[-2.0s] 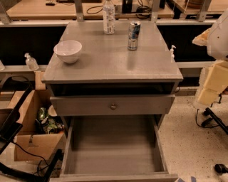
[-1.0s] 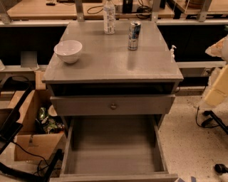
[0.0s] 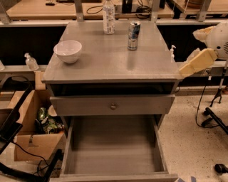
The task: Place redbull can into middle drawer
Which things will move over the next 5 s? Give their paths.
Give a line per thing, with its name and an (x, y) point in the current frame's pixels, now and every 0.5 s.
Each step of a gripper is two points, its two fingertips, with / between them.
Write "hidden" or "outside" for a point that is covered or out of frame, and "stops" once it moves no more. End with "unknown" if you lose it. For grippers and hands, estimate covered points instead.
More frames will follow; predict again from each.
robot gripper with yellow fingers: (175, 76)/(194, 33) (170, 69)/(191, 29) (163, 56)/(185, 20) (154, 39)/(177, 9) (146, 36)/(170, 10) (138, 40)/(163, 18) (131, 44)/(156, 26) (125, 43)/(149, 28) (120, 38)/(138, 27) (124, 34)/(135, 27) (125, 32)/(132, 28)

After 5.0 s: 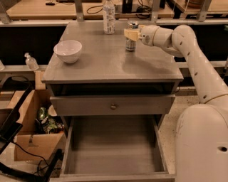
blue and silver Red Bull can: (132, 36) (131, 37) (134, 33) (138, 26) (142, 20) (159, 26) (175, 37) (171, 53) (166, 69) (153, 96) (139, 109)
robot gripper with yellow fingers: (125, 32)/(132, 28) (124, 33)/(131, 28) (126, 29)/(134, 23) (130, 23)/(139, 16) (133, 17)/(143, 9) (149, 23)/(162, 13) (164, 33)/(178, 23) (160, 50)/(174, 40) (156, 66)/(170, 57) (144, 94)/(157, 83) (130, 109)/(140, 97)

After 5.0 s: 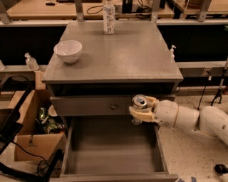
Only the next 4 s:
blue and silver Red Bull can: (139, 109) (123, 117) (109, 125) (100, 137) (96, 144) (95, 149) (94, 151) stops
robot gripper with yellow fingers: (130, 109)/(140, 97) (116, 117)/(124, 105) (102, 127)/(110, 115) (93, 139)/(99, 127) (89, 146)/(95, 135) (88, 151)/(94, 140) (87, 152)/(93, 141) (86, 155)/(93, 139) (85, 158)/(92, 136)

